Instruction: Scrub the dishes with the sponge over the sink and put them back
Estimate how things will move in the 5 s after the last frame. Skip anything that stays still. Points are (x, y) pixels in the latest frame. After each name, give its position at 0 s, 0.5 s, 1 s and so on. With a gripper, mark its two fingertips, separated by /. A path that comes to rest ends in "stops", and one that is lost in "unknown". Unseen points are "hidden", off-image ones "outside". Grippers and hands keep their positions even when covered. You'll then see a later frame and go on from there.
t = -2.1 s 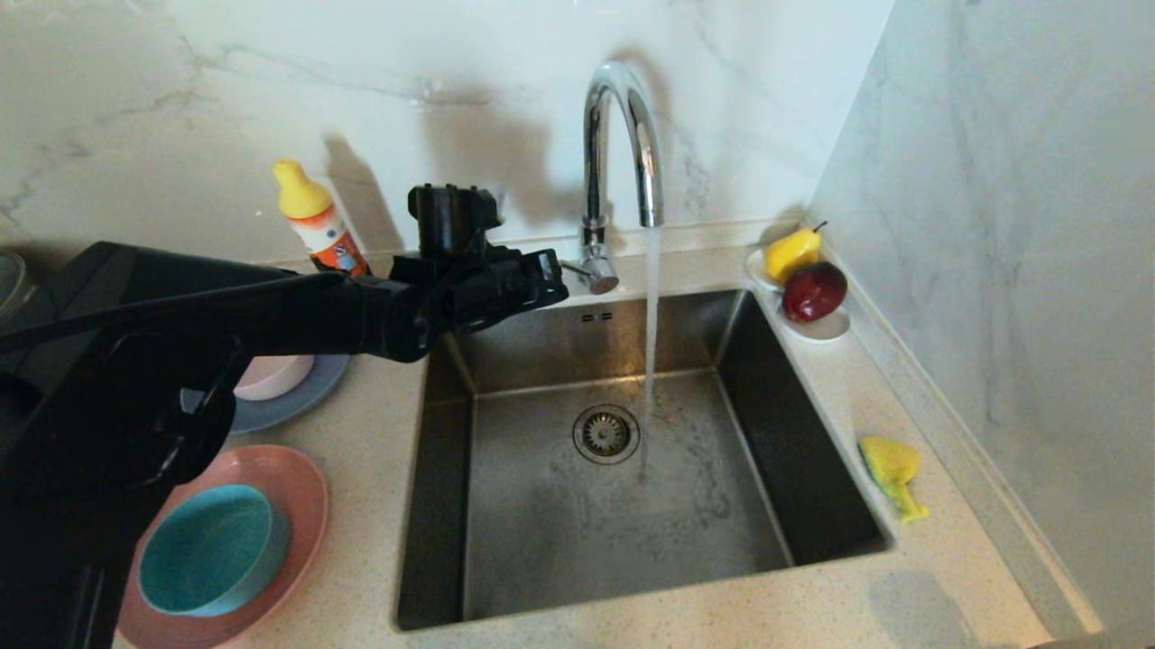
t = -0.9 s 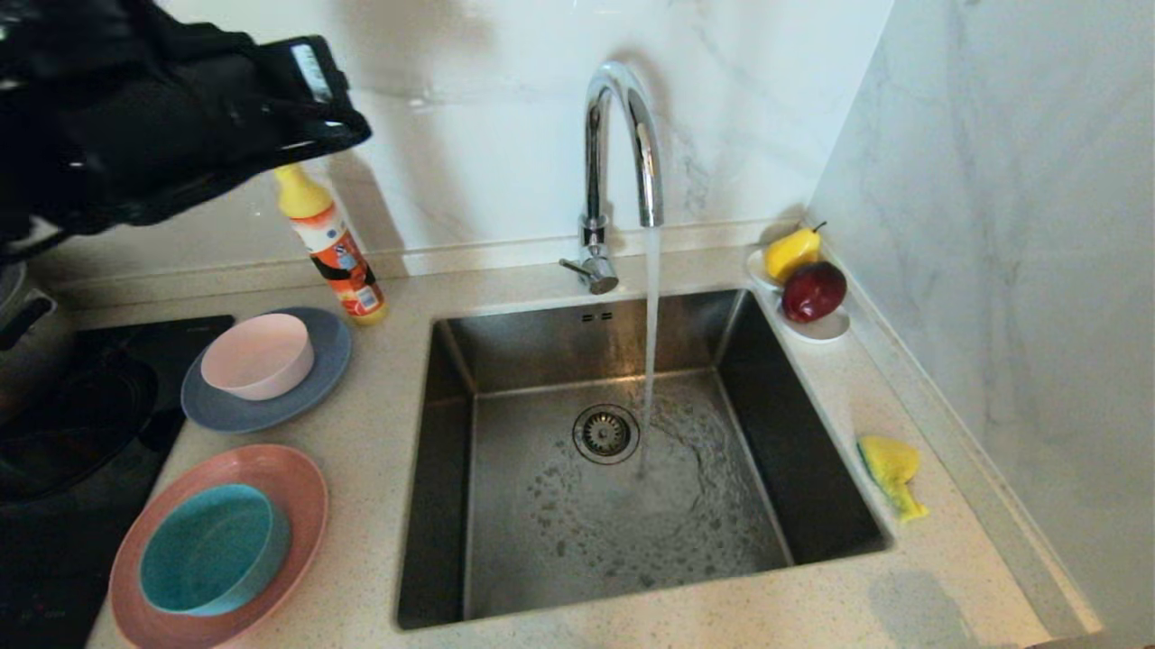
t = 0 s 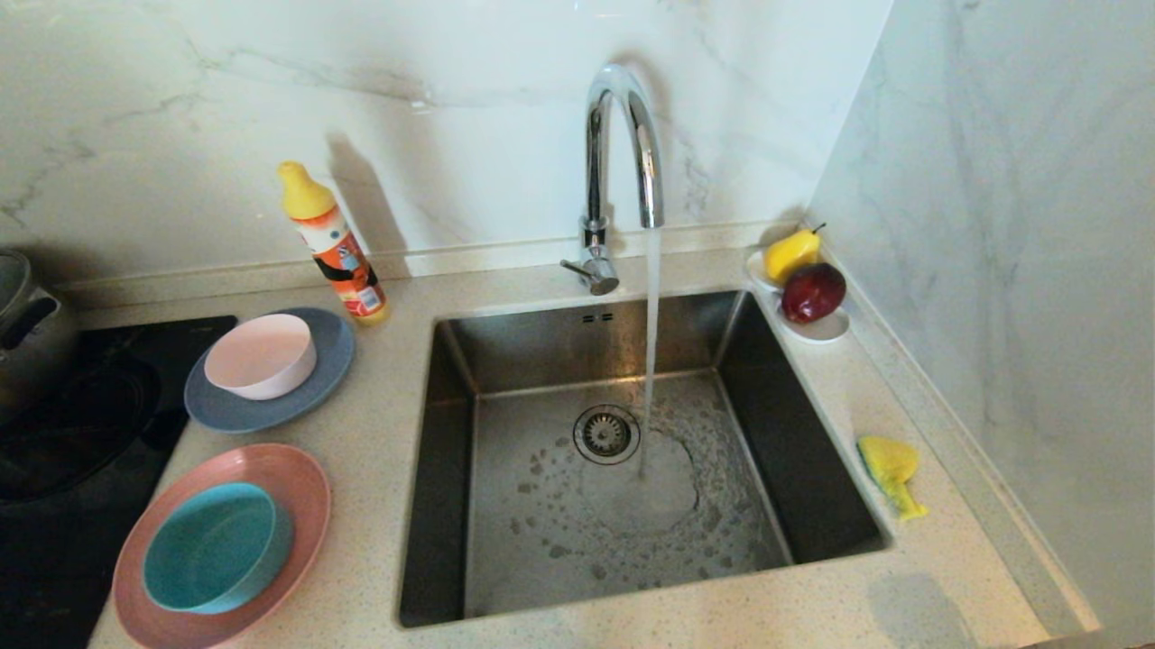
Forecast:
robot's right gripper: outside outside outside outside outside outside outside (1117, 510)/(1119, 509) (997, 518)/(999, 518) (959, 561)/(961, 561) (922, 564)/(967, 555)

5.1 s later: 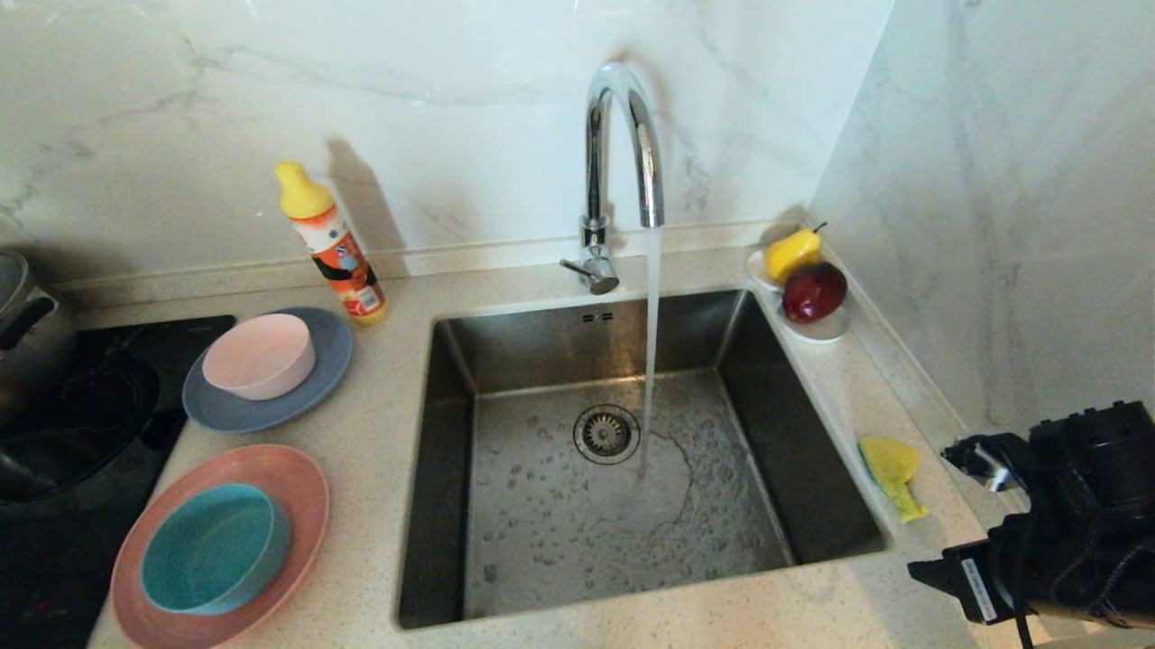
robot's right gripper: (918, 568)/(969, 558) (895, 560)/(971, 547) (882, 556)/(967, 544) (881, 549)/(950, 541) (911, 531)/(913, 531) (911, 525)/(914, 525) (889, 519)/(945, 515) (870, 491)/(945, 487) (871, 485)/(936, 482) (901, 484)/(902, 484) (911, 486)/(913, 486)

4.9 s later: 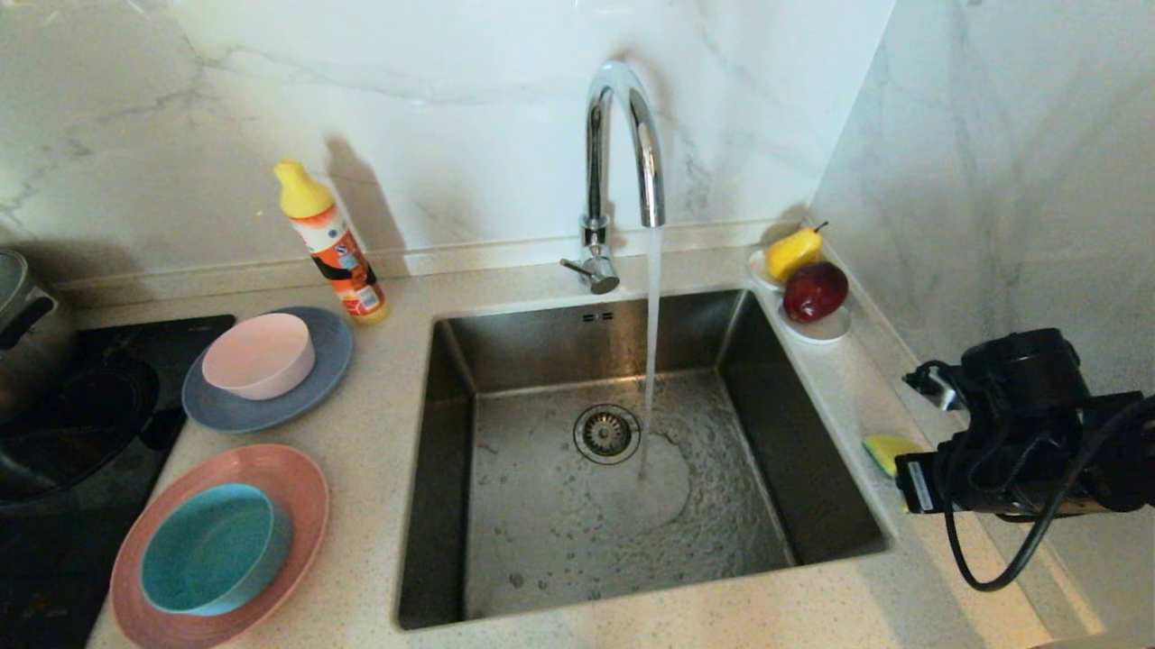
yellow-green sponge: (899, 472) (896, 487) (882, 495) (856, 501) (841, 510) (832, 515) (821, 506) (807, 505) (798, 507) (790, 508) (783, 516)
robot's left gripper: outside outside outside outside outside outside outside (48, 445)/(50, 445) (103, 363)/(105, 363) (139, 391)/(170, 376) (152, 398)/(216, 358)
robot's right gripper: (909, 485)/(910, 485) (915, 499)/(917, 499) (891, 510)/(892, 510) (861, 506)/(863, 505) (843, 514)/(845, 514) (840, 531)/(842, 530) (820, 504)/(822, 503) (814, 515)/(815, 514) (797, 510)/(798, 509) (792, 517)/(794, 516) (789, 524)/(790, 524)

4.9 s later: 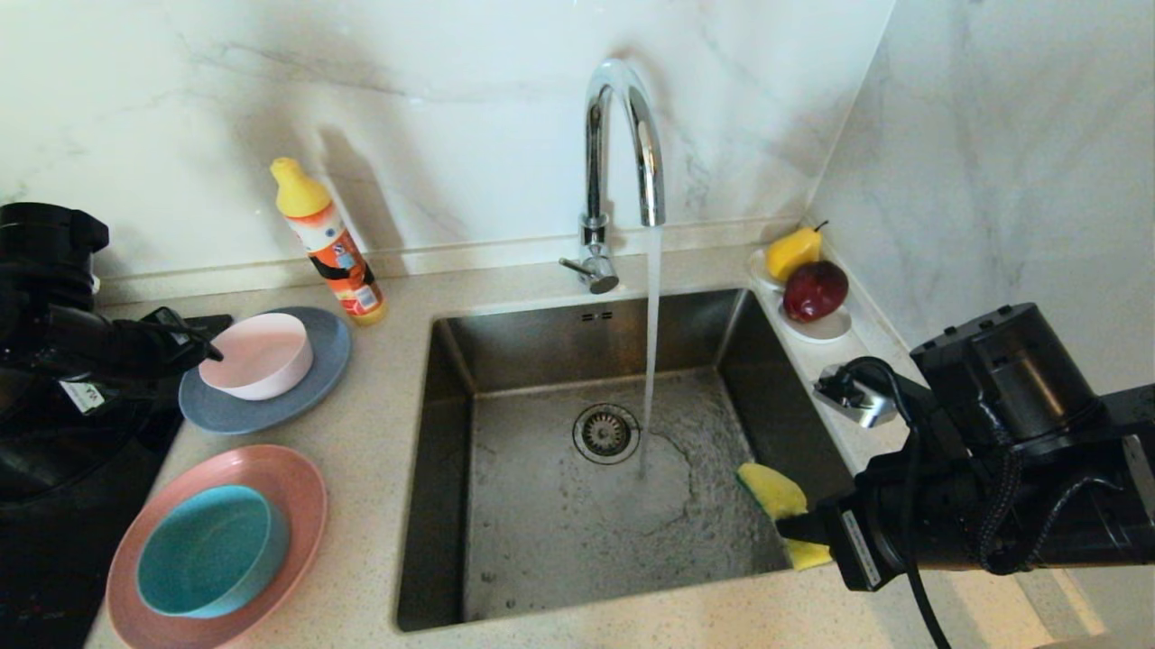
yellow-green sponge: (783, 516) (783, 517) (782, 516) (780, 516) (773, 518) (765, 521) (765, 518) (770, 511) (780, 504) (793, 491) (807, 480)
pink bowl: (258, 357) (258, 357) (255, 357) (252, 357) (249, 359) (241, 357) (209, 328) (163, 248) (211, 201) (409, 271) (576, 339)
robot's left gripper: (151, 395)/(212, 357) (169, 397)/(239, 350) (184, 400)/(254, 350) (191, 395)/(260, 342) (195, 397)/(247, 356) (204, 381)/(205, 380) (180, 375)/(181, 374) (114, 288)/(115, 288) (164, 223)/(165, 222) (386, 291)/(387, 290) (528, 349)/(529, 349)
robot's right gripper: (789, 524)/(790, 523) (788, 527)/(789, 526) (786, 526)/(788, 526) (785, 525)/(786, 524) (778, 528)/(779, 527) (770, 530)/(772, 529) (769, 528)/(771, 527) (772, 520)/(773, 520) (783, 514)/(784, 514) (797, 500)/(798, 500) (811, 490)/(812, 490)

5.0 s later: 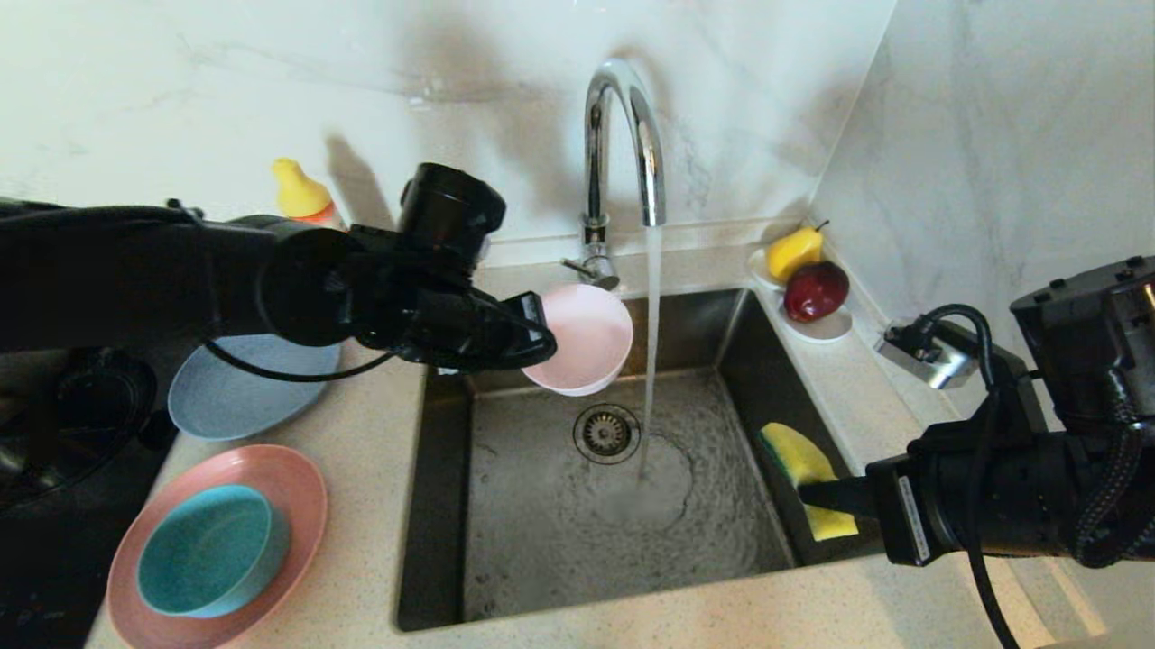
yellow-green sponge: (807, 480) (821, 472) (827, 474) (823, 478) (821, 482) (820, 488) (817, 493) (812, 496) (805, 500) (790, 506) (776, 512)
pink bowl: (576, 339) (638, 352) (644, 361) (615, 355) (583, 343) (546, 320) (516, 289) (496, 250) (483, 258) (482, 337) (480, 415)
robot's left gripper: (528, 349)/(529, 349) (590, 358)/(591, 358) (599, 367)/(600, 367) (583, 360)/(584, 360) (515, 343)/(516, 343) (472, 302)/(473, 302) (468, 279)/(469, 279) (444, 236)/(446, 236) (427, 216)/(429, 216) (439, 262)/(440, 262) (438, 389)/(439, 389)
robot's right gripper: (811, 490)/(812, 490) (824, 481)/(826, 481) (828, 485)/(830, 484) (826, 485)/(827, 485) (825, 496)/(826, 496) (825, 499)/(826, 498) (819, 503)/(820, 502) (815, 506)/(817, 506) (813, 508)/(814, 507) (810, 503)/(812, 503) (775, 519)/(776, 519)

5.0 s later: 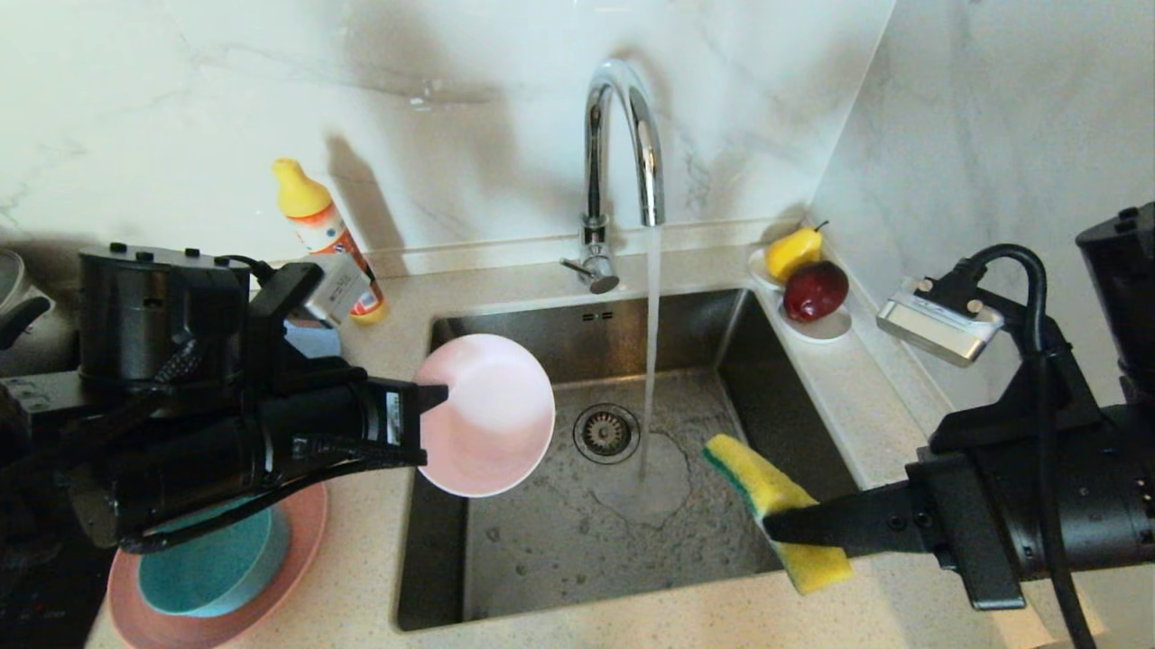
yellow-green sponge: (776, 512) (702, 512) (627, 512) (576, 500) (569, 474) (564, 474) (576, 451) (591, 442) (580, 463) (556, 496) (561, 482)
pink bowl: (480, 415) (508, 423) (537, 432) (553, 437) (559, 450) (566, 470) (559, 486) (552, 485) (554, 477) stops
robot's left gripper: (438, 389)/(439, 389) (452, 421)/(453, 421) (489, 396)/(490, 396) (500, 405)/(501, 405) (502, 413)/(503, 413) (512, 425)/(514, 426) (504, 445)/(506, 446) (495, 439)/(497, 440) (500, 408)/(502, 409) (507, 415)/(508, 416) (505, 424)/(507, 425)
robot's right gripper: (775, 519)/(776, 519) (706, 585)/(707, 584) (607, 553)/(609, 552) (575, 503)/(577, 503) (565, 468)/(567, 468) (561, 474)/(562, 474) (575, 446)/(576, 446) (610, 438)/(612, 439) (583, 477)/(584, 477) (544, 516)/(546, 516) (559, 487)/(561, 487)

